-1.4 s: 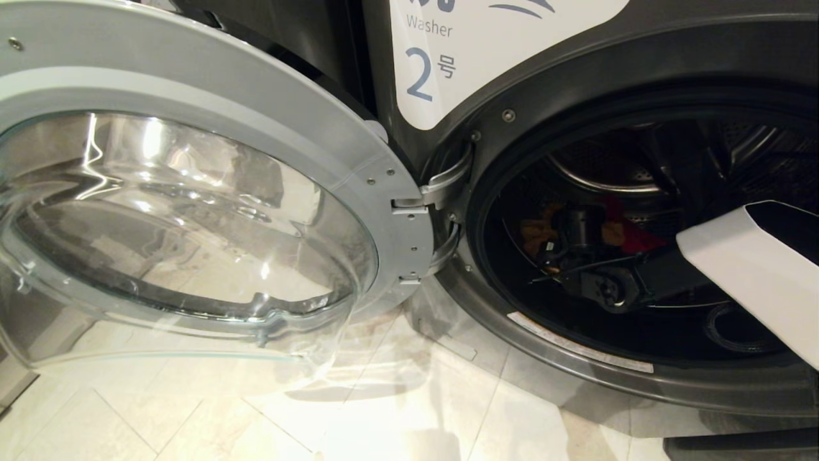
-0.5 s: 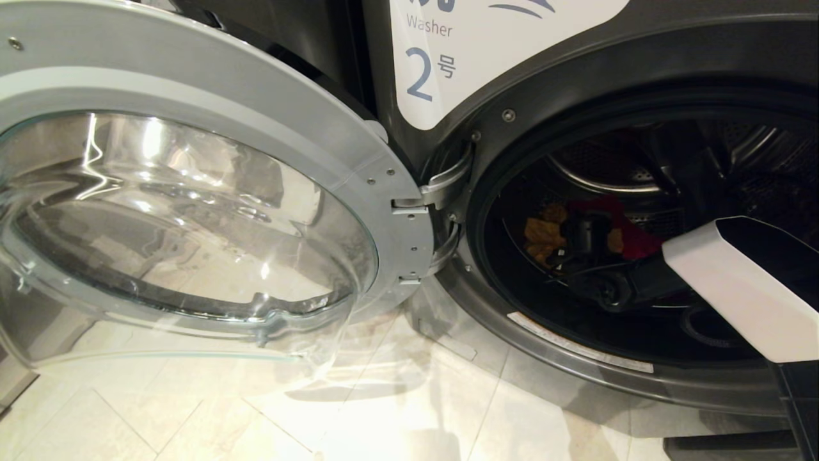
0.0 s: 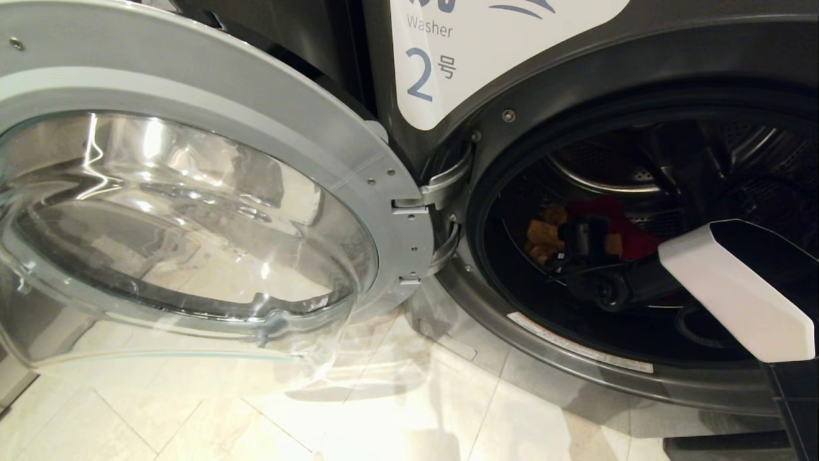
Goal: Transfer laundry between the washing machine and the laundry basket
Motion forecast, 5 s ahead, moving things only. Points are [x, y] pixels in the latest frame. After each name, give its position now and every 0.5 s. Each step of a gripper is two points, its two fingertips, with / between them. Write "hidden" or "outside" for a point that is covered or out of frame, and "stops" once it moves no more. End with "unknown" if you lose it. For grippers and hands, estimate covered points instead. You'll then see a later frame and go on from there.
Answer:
yellow garment: [578, 237] [575, 238] [571, 240] [568, 241] [566, 244] [572, 252] [583, 285] [614, 327] [646, 369] [672, 366] [678, 368]
red garment: [617, 250] [617, 250] [617, 250] [617, 250] [617, 250] [617, 250] [617, 250] [617, 250] [617, 250] [549, 235] [460, 239]
right gripper: [571, 237]/[580, 232] [565, 236]/[574, 231] [559, 235]/[567, 230] [553, 234]/[562, 229] [564, 233]/[573, 228] [585, 242]/[594, 237] [598, 279]/[607, 272] [640, 332]/[649, 326] [682, 385]/[691, 379] [744, 363]/[752, 357] [757, 349]/[766, 343]

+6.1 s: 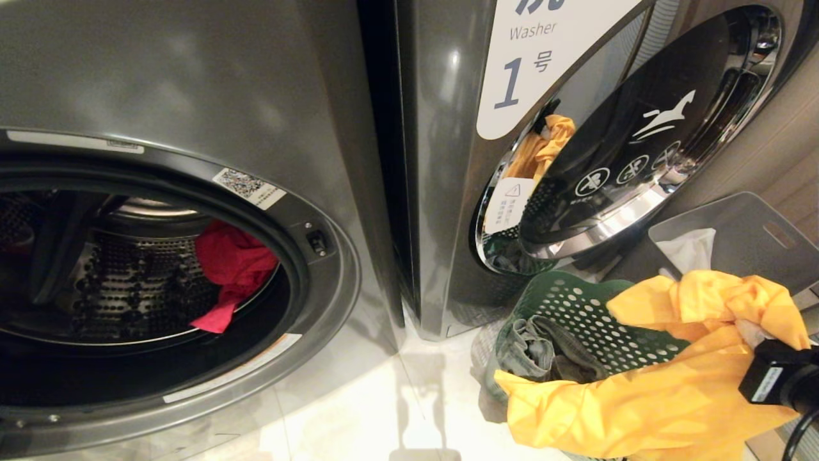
yellow garment: [668, 379] [642, 352] [628, 324] [632, 295] [649, 292] [631, 336] [625, 340] [587, 360] [566, 370] [566, 370] [602, 389]
red garment: [234, 269] [234, 269] [234, 269] [234, 269] [234, 269] [234, 269] [234, 269] [234, 269] [234, 269] [234, 269] [285, 249]
right gripper: [735, 325]/[743, 319] [706, 286]/[714, 280] [691, 251]/[699, 245] [697, 227]/[704, 220] [680, 253]/[688, 247] [666, 285]/[674, 280] [660, 291]/[680, 280] [644, 293]/[687, 273] [639, 302]/[667, 286] [630, 316]/[637, 308] [630, 321]/[635, 313]

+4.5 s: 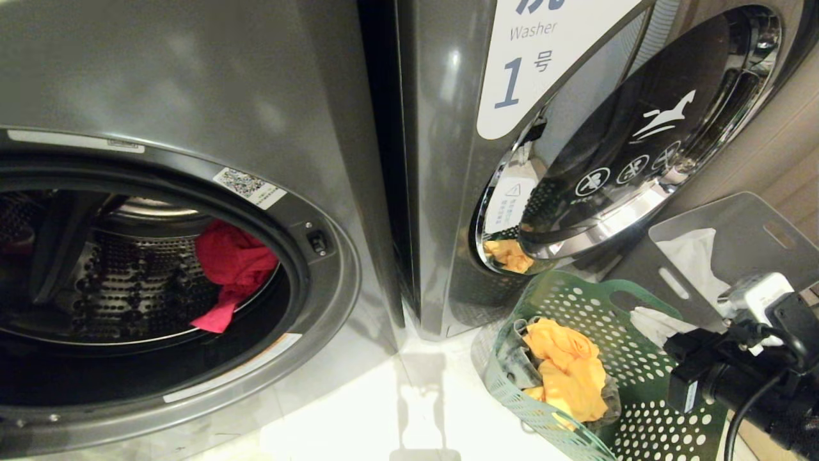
yellow garment: [566, 370] [598, 387] [667, 422] [722, 449] hidden hidden hidden hidden hidden hidden hidden
red garment: [234, 269] [280, 251] [378, 231] [493, 228] [596, 250] [660, 270] stops
right gripper: [630, 316]/[637, 307] [630, 321]/[635, 313] [628, 326]/[634, 318] [626, 328]/[631, 321] [619, 332]/[625, 324] [604, 333]/[610, 326] [592, 315]/[599, 309] [602, 286]/[610, 279] [618, 265]/[626, 258] [622, 252]/[634, 243] [621, 244]/[641, 228]

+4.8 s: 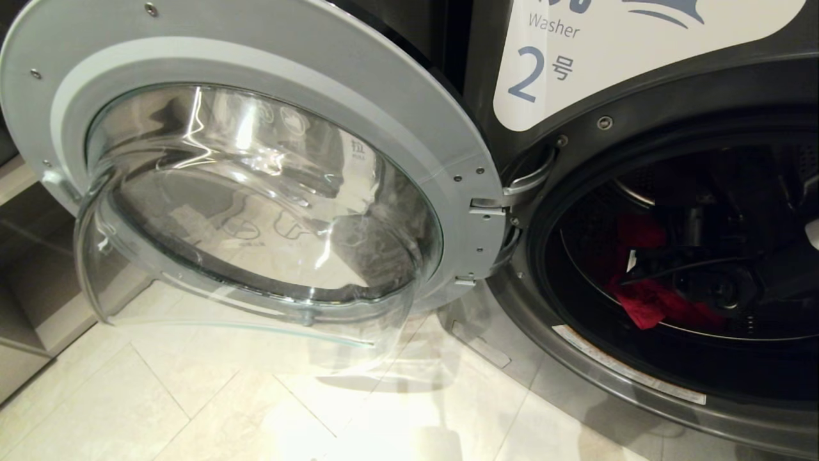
red garment: [663, 271] [663, 271] [663, 271] [663, 271] [660, 271] [658, 269] [654, 267] [647, 265] [639, 268] [639, 274] [667, 291]
right gripper: [622, 243]/[637, 232] [619, 245]/[647, 223] [617, 250]/[650, 227] [617, 257]/[650, 234] [614, 266]/[644, 246] [618, 263]/[628, 254] [620, 256]/[629, 249] [626, 245]/[635, 238] [648, 262]/[657, 255] [675, 281]/[683, 274] [715, 302]/[723, 296]

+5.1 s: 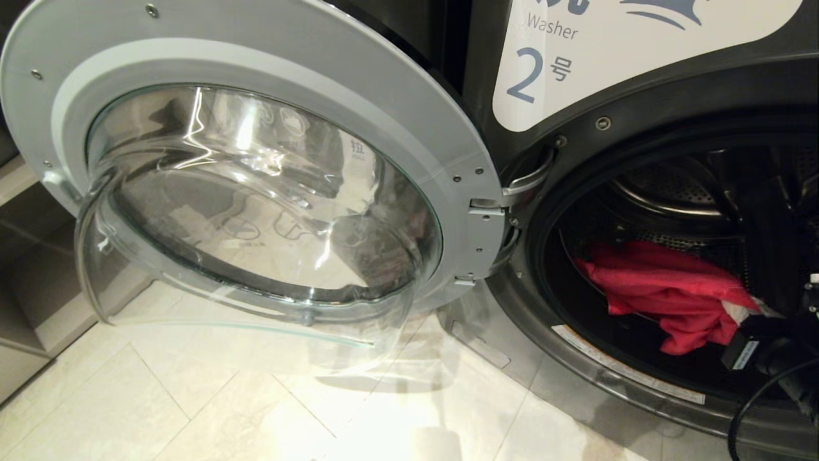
yellow garment: hidden hidden hidden hidden hidden [656, 419] [600, 391] [571, 375] stops
red garment: [671, 293] [704, 288] [708, 279] [672, 297] [646, 328] [689, 330] [714, 313] [712, 270] [673, 293] [650, 320] [600, 343]
right gripper: [720, 305]/[728, 298] [797, 257]/[805, 251] outside outside [808, 315]/[816, 307] [810, 333]/[818, 325] outside [811, 220]/[818, 214] [776, 252]/[785, 242] [731, 289]/[744, 270] [691, 302]/[733, 281]

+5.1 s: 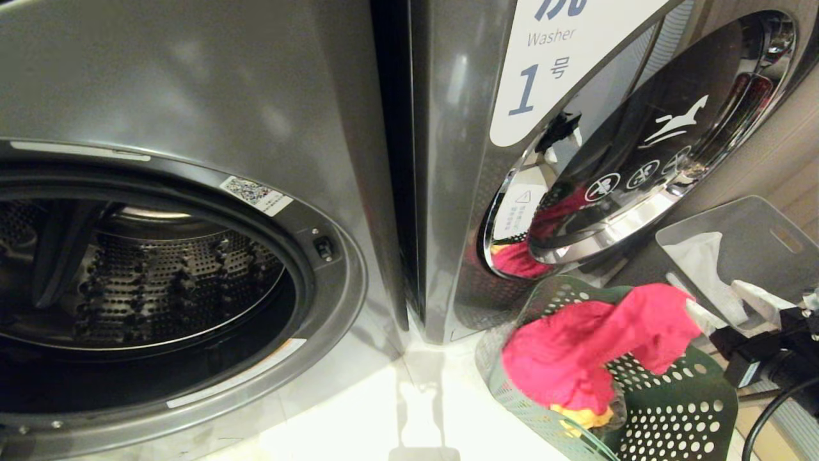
red garment: [591, 346] [574, 362] [571, 365] [571, 365] [571, 365] [571, 365] [571, 365] [571, 365] [571, 365] [570, 366] [566, 378]
right gripper: [686, 302]/[733, 282] [678, 308]/[744, 277] [689, 308]/[769, 269] [713, 299]/[769, 272] [720, 350]/[738, 338] outside outside outside outside outside outside

